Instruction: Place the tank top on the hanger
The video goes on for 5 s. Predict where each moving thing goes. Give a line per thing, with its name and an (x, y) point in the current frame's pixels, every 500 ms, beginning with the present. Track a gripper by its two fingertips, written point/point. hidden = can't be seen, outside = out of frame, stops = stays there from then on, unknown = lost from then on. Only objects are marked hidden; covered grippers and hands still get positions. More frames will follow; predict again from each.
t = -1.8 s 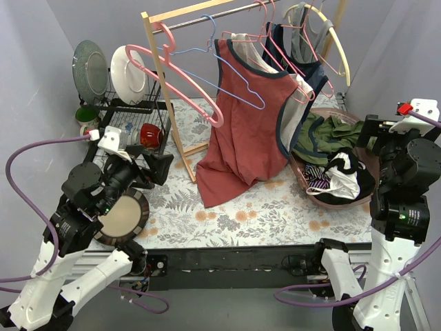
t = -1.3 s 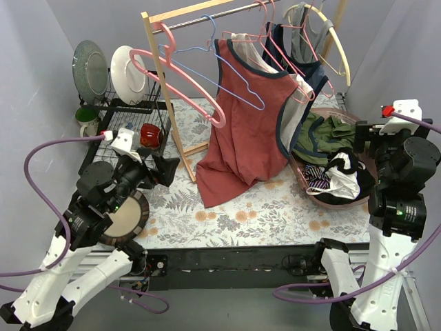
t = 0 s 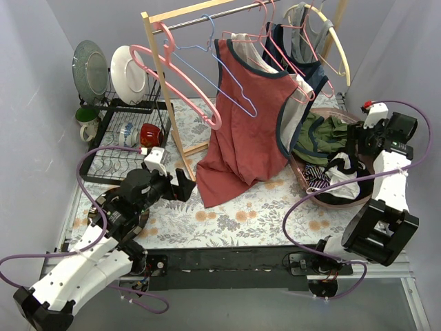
green tank top: (329, 138) (329, 138) (328, 138) (363, 126) (376, 107) (353, 105) (319, 141) (300, 139) (280, 178) (265, 222) (265, 222)
robot's left gripper: (172, 177)/(195, 182) (175, 178)/(198, 182) (175, 178)/(197, 182) (172, 169)/(195, 174) (184, 171)/(203, 181) (208, 172)/(219, 190) (191, 172)/(204, 194) (186, 178)/(200, 199) (187, 179)/(201, 198) (195, 179)/(209, 196) (199, 180)/(212, 195)
robot's right gripper: (347, 145)/(368, 142) (354, 137)/(372, 132) (365, 142)/(365, 142) (418, 72)/(418, 72) outside outside (372, 39)/(372, 39) (337, 58)/(337, 58) (315, 79)/(355, 54) (434, 43)/outside (283, 86)/(288, 75)

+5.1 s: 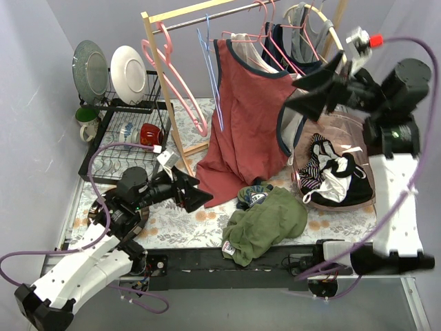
green tank top: (265, 222) (265, 222) (266, 214) (271, 203) (272, 215) (274, 216) (275, 219) (269, 218) (233, 210) (223, 217) (217, 212)
robot's left gripper: (200, 182)/(213, 195) (214, 216)/(233, 223) (225, 219)/(239, 223) (230, 216)/(244, 222) (225, 209)/(240, 215) (244, 207)/(254, 211) (245, 214)/(246, 215) (237, 208)/(238, 208) (205, 178)/(206, 178) (203, 184)/(204, 184) (187, 178)/(189, 179)
robot's right gripper: (284, 100)/(292, 82) (272, 196)/(277, 179) (262, 208)/(262, 208) (287, 182)/(287, 182) (276, 225)/(275, 223) (279, 212)/(278, 199) (259, 197)/(263, 183) (257, 195)/(257, 195) (251, 172)/(252, 164) (237, 215)/(232, 201) (232, 181)/(232, 181)

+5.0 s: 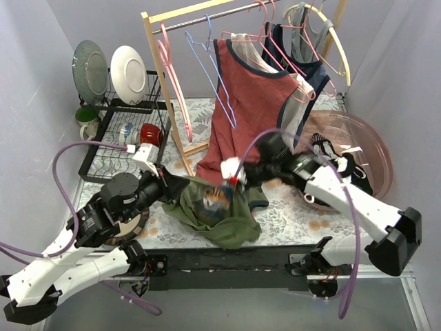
green tank top: (216, 211) (231, 181) (230, 196) (229, 210) (229, 210) (228, 210) (224, 212) (224, 211) (223, 213) stops
robot's left gripper: (187, 178)/(188, 179) (177, 168)/(178, 168) (186, 211)/(204, 212) (214, 206)/(232, 209) (226, 185)/(242, 187) (229, 184)/(231, 184) (204, 200)/(205, 200) (203, 221)/(204, 221) (197, 210)/(198, 209) (194, 216)/(195, 216) (191, 217)/(195, 216)
robot's right gripper: (232, 181)/(232, 181) (257, 176)/(257, 176) (268, 207)/(267, 190) (265, 192)/(268, 182) (267, 188)/(272, 178) (270, 187)/(276, 177) (271, 192)/(276, 181) (274, 191)/(274, 191) (263, 191)/(266, 183) (259, 197)/(259, 197) (272, 229)/(271, 224)

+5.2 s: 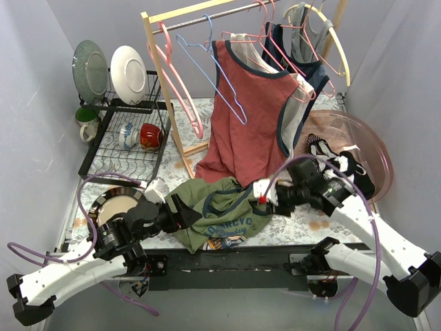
blue wire hanger: (212, 72) (212, 72) (212, 72) (209, 67) (210, 48) (213, 47) (233, 87) (251, 149) (244, 180) (240, 190) (234, 194)
robot's left gripper: (186, 217)/(201, 214) (182, 205)/(198, 203) (184, 206)/(202, 204) (183, 206)/(201, 204) (183, 206)/(201, 205) (184, 206)/(202, 205) (190, 205)/(212, 205) (200, 202)/(212, 203) (202, 200)/(203, 200) (188, 188)/(190, 188) (191, 186)/(192, 186)
robot's right gripper: (267, 212)/(266, 198) (240, 115)/(255, 99) (227, 92)/(235, 88) (222, 87)/(222, 87) (227, 79)/(227, 79) (230, 80)/(230, 80) (261, 113)/(261, 113) (288, 177)/(288, 177) (283, 194)/(283, 194) (284, 203)/(284, 203) (277, 203)/(277, 203)

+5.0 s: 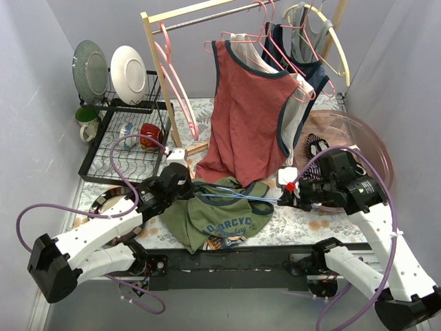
blue wire hanger: (234, 194) (233, 190) (234, 183) (229, 191) (230, 198) (228, 195) (225, 188) (223, 186) stops
robot's left gripper: (191, 186)/(192, 186) (198, 180)/(199, 180) (180, 178)/(200, 184) (196, 178)/(206, 205) (211, 204)/(211, 206) (204, 202)/(205, 204) (203, 197)/(204, 199) (205, 200)/(206, 201) stops
robot's right gripper: (277, 202)/(277, 202) (259, 193)/(259, 193) (260, 187)/(260, 187) (265, 198)/(265, 198) (267, 202)/(267, 202) (270, 189)/(274, 168) (274, 190)/(280, 171) (264, 212)/(260, 193) (255, 198)/(252, 187) (251, 195)/(247, 186) (265, 182)/(265, 182)

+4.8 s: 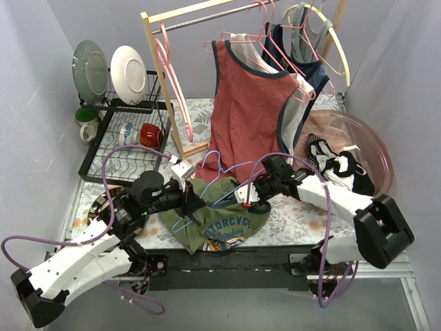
blue wire hanger: (220, 185) (222, 187) (223, 187) (225, 191) (227, 192) (230, 194) (231, 196) (230, 196) (232, 195) (235, 191) (234, 187)
robot's left gripper: (204, 202)/(205, 203) (206, 202)/(207, 203) (208, 202)/(209, 203) (212, 209)/(213, 210) (217, 206)/(218, 207) (222, 203)/(222, 205) (215, 201)/(215, 203) (212, 204)/(212, 206) (213, 204)/(213, 207) (206, 187)/(214, 205) (206, 198)/(206, 200)
robot's right gripper: (251, 192)/(251, 192) (278, 178)/(278, 178) (284, 169)/(284, 169) (281, 156)/(281, 156) (273, 154)/(273, 154) (271, 172)/(271, 152) (291, 177)/(296, 153) (287, 198)/(287, 180) (277, 195)/(277, 195) (282, 191)/(282, 190) (282, 191)/(282, 191)

